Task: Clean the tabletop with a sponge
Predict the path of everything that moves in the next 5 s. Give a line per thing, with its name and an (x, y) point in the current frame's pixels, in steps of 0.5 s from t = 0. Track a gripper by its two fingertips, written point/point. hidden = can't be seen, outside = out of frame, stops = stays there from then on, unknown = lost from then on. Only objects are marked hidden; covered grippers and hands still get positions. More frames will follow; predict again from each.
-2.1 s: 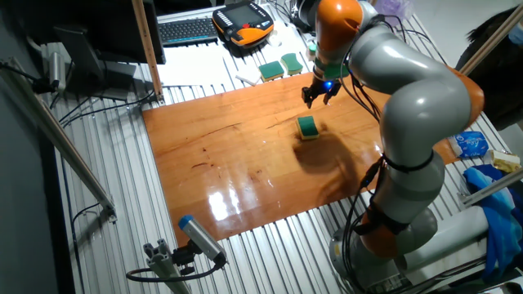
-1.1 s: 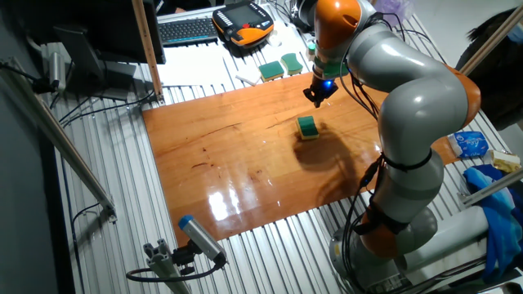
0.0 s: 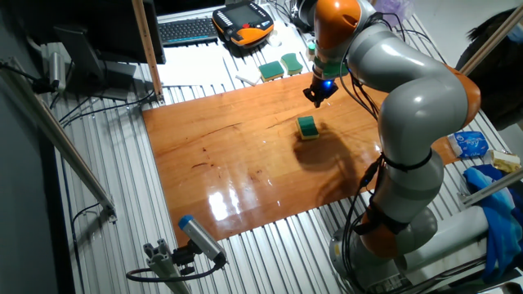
gripper: (316, 105)/(316, 105) (316, 105)/(316, 105) (316, 105)/(316, 105) (316, 105)/(316, 105) (316, 105)/(316, 105) (312, 108)/(315, 107) (306, 112)/(313, 110) stops

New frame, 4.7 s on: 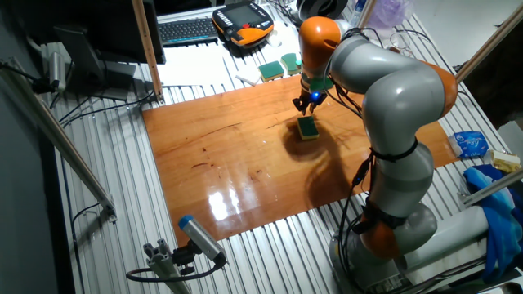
green and yellow sponge: (307, 127) (307, 127) (307, 127) (307, 127) (307, 127) (307, 127) (307, 127) (308, 127) (308, 127) (310, 122) (311, 117)
gripper: (303, 112)/(309, 110) (303, 112)/(309, 110) (301, 112)/(308, 110) (299, 118)/(307, 115) (300, 120)/(307, 117) (301, 121)/(307, 119) (302, 122)/(308, 120) (304, 122)/(306, 121) (305, 120)/(305, 120) (306, 116)/(306, 116) (308, 111)/(308, 111)

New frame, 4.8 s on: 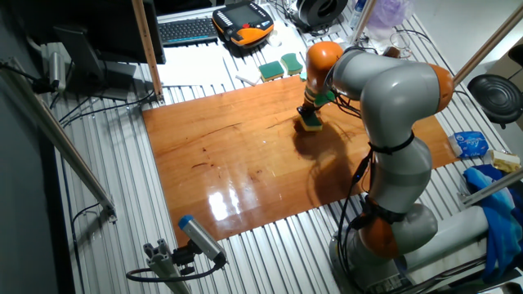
green and yellow sponge: (311, 120) (312, 114) (310, 116) (310, 117) (311, 116) (312, 116) (313, 114) (315, 111) (318, 108) (320, 105) (323, 102)
gripper: (307, 114)/(307, 114) (309, 107)/(309, 107) (306, 107)/(309, 106) (300, 115)/(310, 112) (301, 116)/(310, 114) (305, 116)/(308, 115) (306, 114)/(308, 113) (308, 111)/(310, 110) (311, 107)/(313, 106) (314, 103)/(316, 103) (317, 101)/(318, 100)

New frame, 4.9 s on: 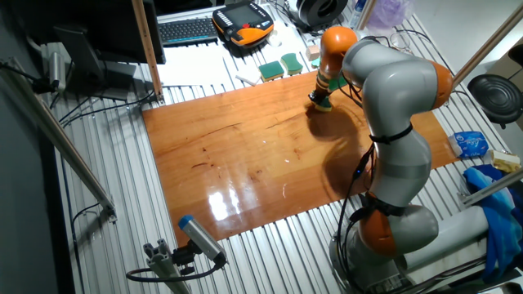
green and yellow sponge: (323, 102) (325, 100) (327, 99) (330, 99) (333, 98) (335, 99) (337, 99) (339, 99) (337, 99) (334, 100) (331, 100)
gripper: (316, 101)/(318, 100) (319, 99)/(320, 98) (321, 98)/(323, 97) (324, 98)/(326, 97) (327, 97)/(329, 96) (329, 98)/(331, 97) (332, 99)/(333, 98) (333, 99)/(335, 98) (331, 100)/(333, 99) (328, 99)/(330, 98) (325, 100)/(327, 99)

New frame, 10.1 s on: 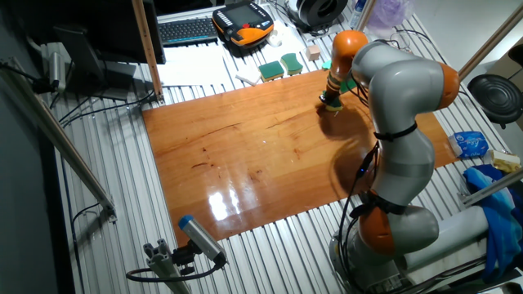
green and yellow sponge: (333, 102) (333, 101) (333, 101) (333, 100) (336, 100) (336, 101) (334, 103) (333, 107) (332, 112) (330, 115) (327, 117)
gripper: (326, 102)/(328, 101) (326, 102)/(327, 101) (326, 101)/(328, 100) (327, 99)/(329, 98) (330, 100)/(332, 99) (329, 100)/(331, 99) (327, 102)/(329, 101) (327, 107)/(329, 106) (326, 111)/(327, 110) (324, 114)/(326, 114) (321, 116)/(323, 115)

